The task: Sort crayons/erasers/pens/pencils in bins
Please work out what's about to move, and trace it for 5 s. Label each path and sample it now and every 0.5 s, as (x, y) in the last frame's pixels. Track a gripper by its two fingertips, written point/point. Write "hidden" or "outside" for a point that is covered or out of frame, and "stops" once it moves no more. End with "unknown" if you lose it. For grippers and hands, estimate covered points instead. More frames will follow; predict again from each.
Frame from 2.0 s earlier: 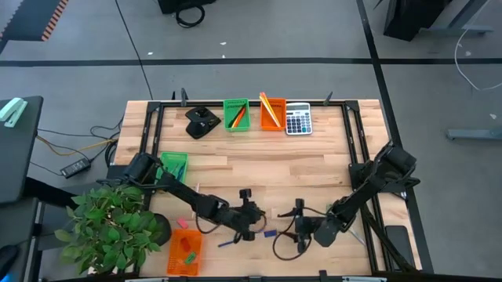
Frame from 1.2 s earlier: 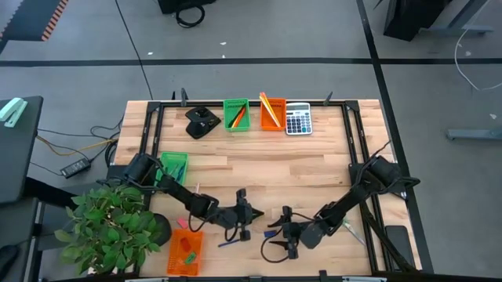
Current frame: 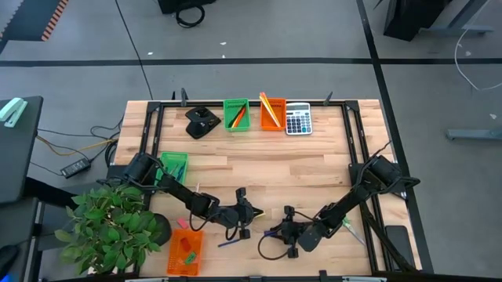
yellow eraser: (259, 215) (260, 214) (260, 214) (260, 214) (260, 214) (260, 215) (260, 215) (250, 217) (238, 221) (235, 229) (232, 239)
robot's left gripper: (263, 211)/(263, 212) (260, 212)/(260, 213) (260, 212)/(260, 214) (261, 215)/(260, 225) (259, 208)/(261, 218) (259, 209)/(260, 216) (259, 211)/(260, 215) (256, 210)/(256, 215) (239, 217)/(238, 222) (240, 224)/(238, 229) (238, 241)/(234, 244)
robot's right gripper: (271, 236)/(271, 230) (272, 234)/(272, 231) (280, 235)/(279, 233) (278, 232)/(278, 225) (278, 231)/(277, 223) (279, 233)/(278, 225) stops

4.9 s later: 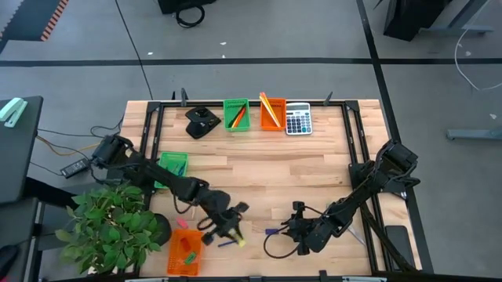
yellow eraser: (239, 240) (201, 235) (188, 251) (195, 249) (189, 244) stops
robot's left gripper: (243, 239)/(239, 242) (204, 235)/(200, 238) (191, 252)/(186, 254) (198, 250)/(192, 253) (203, 246)/(194, 253) (209, 238)/(202, 244) (224, 215)/(221, 220) (237, 187)/(237, 191) (224, 193)/(224, 196) (202, 192)/(203, 193) (194, 191)/(199, 198)

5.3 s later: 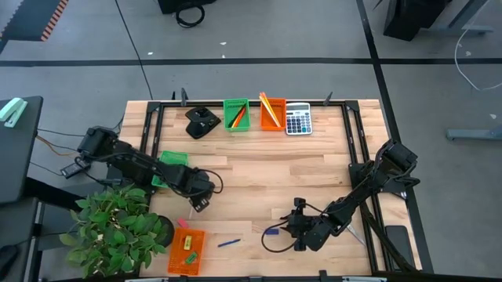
pale pink pencil: (195, 201) (195, 201) (202, 195) hidden hidden hidden (234, 110) (238, 117) stops
robot's left gripper: (192, 192)/(197, 199) (193, 193)/(197, 198) (203, 195)/(204, 196) (226, 170)/(226, 171) (239, 133)/(240, 134) (239, 105)/(240, 106) (237, 106)/(240, 108) (245, 125)/(248, 133) (242, 191)/(241, 199) (236, 223)/(234, 231) (233, 229)/(232, 236)
robot's right gripper: (280, 227)/(281, 219) (280, 227)/(281, 219) (280, 227)/(281, 219) (281, 227)/(281, 219) (280, 224)/(280, 216) (276, 217)/(277, 209) (276, 217)/(277, 209) (278, 221)/(279, 213) (282, 225)/(282, 218) stops

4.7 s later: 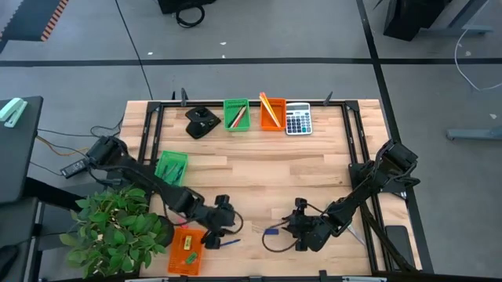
blue crayon: (229, 243) (229, 243) hidden hidden hidden hidden hidden hidden (222, 155) (224, 154) (224, 162)
robot's left gripper: (235, 225)/(233, 233) (232, 230)/(230, 237) (235, 236)/(235, 243) (233, 235)/(232, 241) (230, 235)/(231, 238) (230, 223)/(230, 225) (222, 193)/(222, 193) (223, 162)/(223, 164) (217, 142)/(218, 148) (223, 146)/(224, 152) (222, 148)/(223, 153)
robot's right gripper: (282, 227)/(283, 220) (281, 225)/(281, 217) (284, 224)/(285, 216) (286, 224)/(286, 217) (286, 224)/(287, 216) (284, 220)/(285, 212) (281, 212)/(284, 204) stops

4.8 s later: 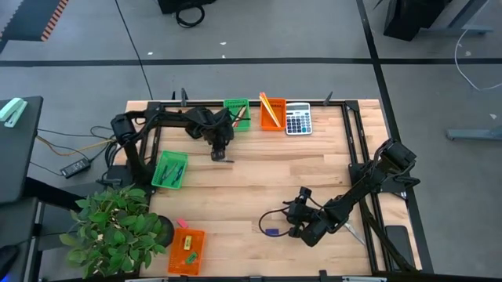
robot's left gripper: (222, 148)/(223, 154) (226, 159)/(225, 164) (225, 165)/(224, 170) (226, 164)/(226, 166) (227, 165)/(227, 166) (225, 161)/(225, 162) (221, 156)/(221, 156) (224, 137)/(225, 137) (237, 145)/(240, 148) (235, 154)/(238, 157) (229, 164)/(233, 165)
robot's right gripper: (281, 210)/(283, 203) (266, 189)/(269, 182) (261, 142)/(266, 136) (263, 112)/(267, 107) (262, 115)/(266, 109) (262, 125)/(265, 119) (263, 130)/(266, 124) (260, 123)/(262, 117) (260, 127)/(262, 120) (262, 144)/(263, 137) (269, 156)/(269, 150)

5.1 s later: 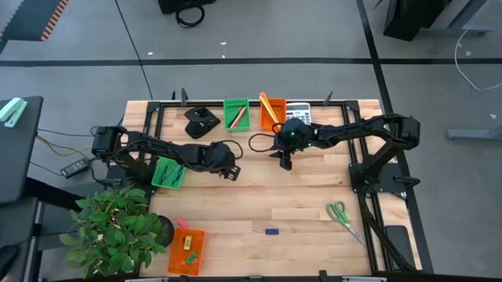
robot's left gripper: (227, 164)/(231, 166) (222, 167)/(225, 170) (221, 170)/(225, 173) (222, 172)/(223, 173) (217, 172)/(218, 173) (189, 169)/(190, 169) (172, 165)/(178, 167) (206, 147)/(213, 150) (234, 155)/(238, 160) (240, 155)/(245, 161) (241, 156)/(245, 162)
robot's right gripper: (269, 156)/(270, 150) (268, 156)/(269, 150) (267, 154)/(268, 149) (267, 155)/(268, 149) (267, 154)/(267, 148) (266, 154)/(267, 148) (265, 151)/(265, 145) (261, 147)/(262, 141) (265, 142)/(268, 136) (260, 146)/(263, 141) (250, 151)/(251, 145)

